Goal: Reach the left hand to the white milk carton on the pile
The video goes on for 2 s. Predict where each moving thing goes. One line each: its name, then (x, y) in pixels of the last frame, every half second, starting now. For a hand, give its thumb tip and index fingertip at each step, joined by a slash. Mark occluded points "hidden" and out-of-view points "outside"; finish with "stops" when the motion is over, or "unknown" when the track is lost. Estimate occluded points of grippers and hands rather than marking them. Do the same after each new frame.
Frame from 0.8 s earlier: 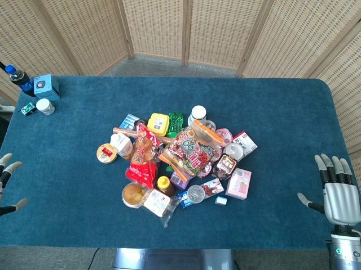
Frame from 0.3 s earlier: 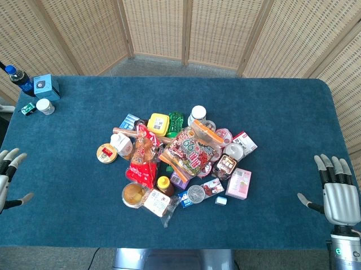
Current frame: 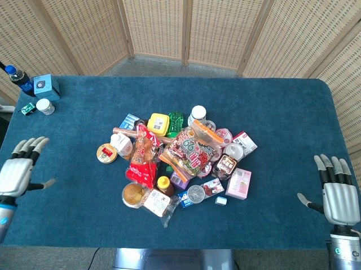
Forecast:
left hand: (54, 181)/(48, 139) (92, 164)/(89, 124) (117, 157)/(117, 119) (125, 156)/(125, 125) (125, 153)/(123, 128)
right hand: (298, 194)/(316, 156) (299, 194)/(317, 156) (300, 193)/(319, 155) (302, 192)/(322, 155) (303, 192)/(323, 154)

